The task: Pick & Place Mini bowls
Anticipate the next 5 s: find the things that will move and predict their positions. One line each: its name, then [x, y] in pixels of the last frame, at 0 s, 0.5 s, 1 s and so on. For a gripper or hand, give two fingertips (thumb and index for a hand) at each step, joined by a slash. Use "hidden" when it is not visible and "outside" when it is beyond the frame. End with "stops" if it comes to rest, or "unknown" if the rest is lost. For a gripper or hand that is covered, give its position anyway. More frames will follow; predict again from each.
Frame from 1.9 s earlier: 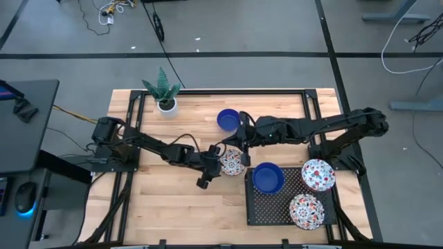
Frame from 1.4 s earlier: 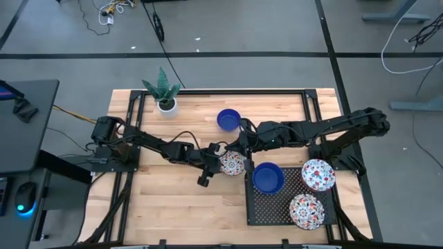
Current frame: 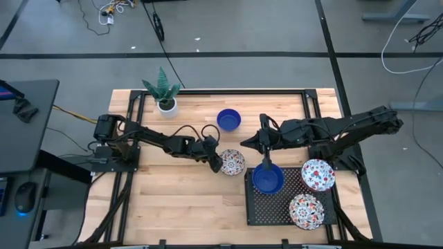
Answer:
floral patterned mini bowl: [232, 163] [230, 162] [225, 158] [223, 147] [222, 148] [221, 149] [222, 147] [227, 146] [237, 139] [278, 176] [317, 216]
robot's left gripper: [217, 154]/[222, 160] [220, 157]/[222, 159] [220, 150]/[220, 150] [214, 134]/[215, 134] [216, 136]/[217, 137] [217, 137]/[217, 138] [217, 136]/[217, 136] [217, 135]/[218, 136] [207, 127]/[211, 135] [204, 137]/[208, 145] [206, 148]/[210, 156]
robot's right gripper: [240, 144]/[240, 144] [247, 147]/[247, 147] [247, 138]/[247, 138] [232, 139]/[233, 131] [227, 136]/[230, 130] [228, 138]/[229, 135] [228, 138]/[231, 131] [230, 133]/[230, 132] [235, 128]/[235, 128] [283, 149]/[283, 149] [307, 203]/[307, 203]

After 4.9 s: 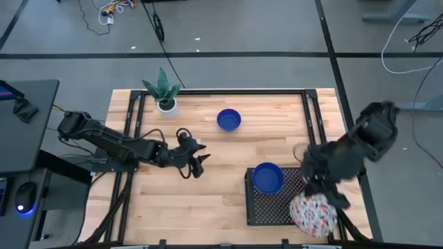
floral patterned mini bowl: [316, 215] [317, 221] [312, 214] [310, 212] stops
robot's right gripper: [304, 196]/[304, 196] [310, 207]/[310, 207] [307, 198]/[307, 198] [308, 195]/[308, 195] [307, 195]/[307, 195] [306, 196]/[306, 196] [305, 195]/[305, 194] [305, 199]/[305, 193] stops

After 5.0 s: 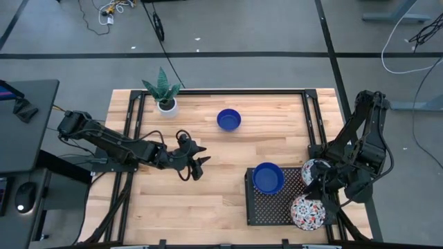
blue mini bowl: [228, 120] [228, 120] [228, 120] [228, 120] [228, 120] [228, 120] [228, 120] [226, 119] [222, 125] [219, 140] [221, 156]
robot's left gripper: [206, 149]/[210, 157] [207, 149]/[210, 157] [207, 149]/[210, 157] [207, 149]/[210, 157] [228, 138]/[230, 146] [226, 129]/[225, 137] [222, 125]/[222, 132] [221, 127]/[221, 131] [221, 136]/[221, 136] [217, 152]/[217, 152] [216, 176]/[216, 176]
robot's right gripper: [305, 199]/[305, 193] [301, 202]/[300, 202] [301, 198]/[301, 197] [294, 202]/[294, 202] [256, 148]/[256, 148] [247, 144]/[247, 144] [246, 154]/[246, 154] [245, 156]/[245, 156] [246, 162]/[246, 162] [247, 164]/[248, 161] [235, 182]/[232, 172]

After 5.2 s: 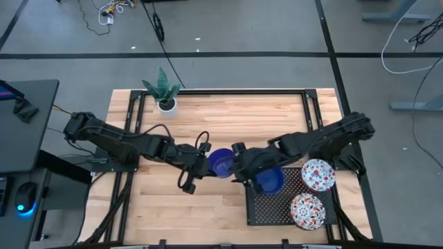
blue mini bowl: [222, 163] [223, 163] [229, 152] [256, 167] [276, 178] [270, 175] stops
robot's left gripper: [216, 176]/[216, 176] [217, 175]/[217, 175] [224, 164]/[223, 170] [208, 143]/[209, 149] [203, 162]/[204, 167] [202, 167]/[202, 171] [202, 167]/[202, 172] [202, 167]/[202, 172] [202, 167]/[202, 172] [202, 168]/[203, 173] [204, 166]/[205, 170]
robot's right gripper: [231, 181]/[228, 171] [229, 178]/[228, 173] [227, 168]/[227, 168] [258, 180]/[258, 180] [273, 193]/[273, 193] [266, 189]/[266, 189] [266, 192]/[266, 192] [265, 192]/[265, 192] [264, 193]/[265, 189] [267, 205]/[265, 195] [259, 166]/[258, 163]

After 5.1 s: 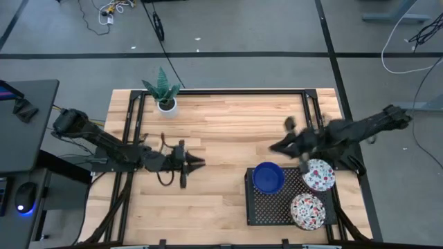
robot's left gripper: [205, 162]/[206, 165] [179, 131]/[179, 131] [168, 134]/[168, 135] [172, 142]/[172, 142] stops
robot's right gripper: [268, 152]/[267, 151] [294, 150]/[294, 150] [290, 155]/[290, 154] [290, 155]/[290, 154] [291, 154]/[291, 154] [298, 148]/[298, 148] [290, 131]/[290, 131] [283, 136]/[283, 136] [282, 135]/[282, 135] [280, 136]/[280, 136] [279, 137]/[279, 137]

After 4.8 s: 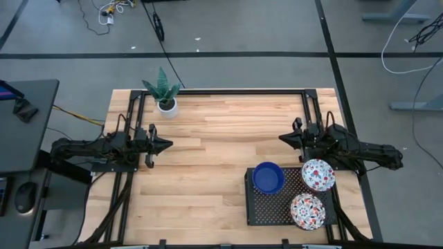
human hand: outside outside outside outside outside outside outside outside [19, 225]/[6, 208] [7, 238]/[3, 226] outside

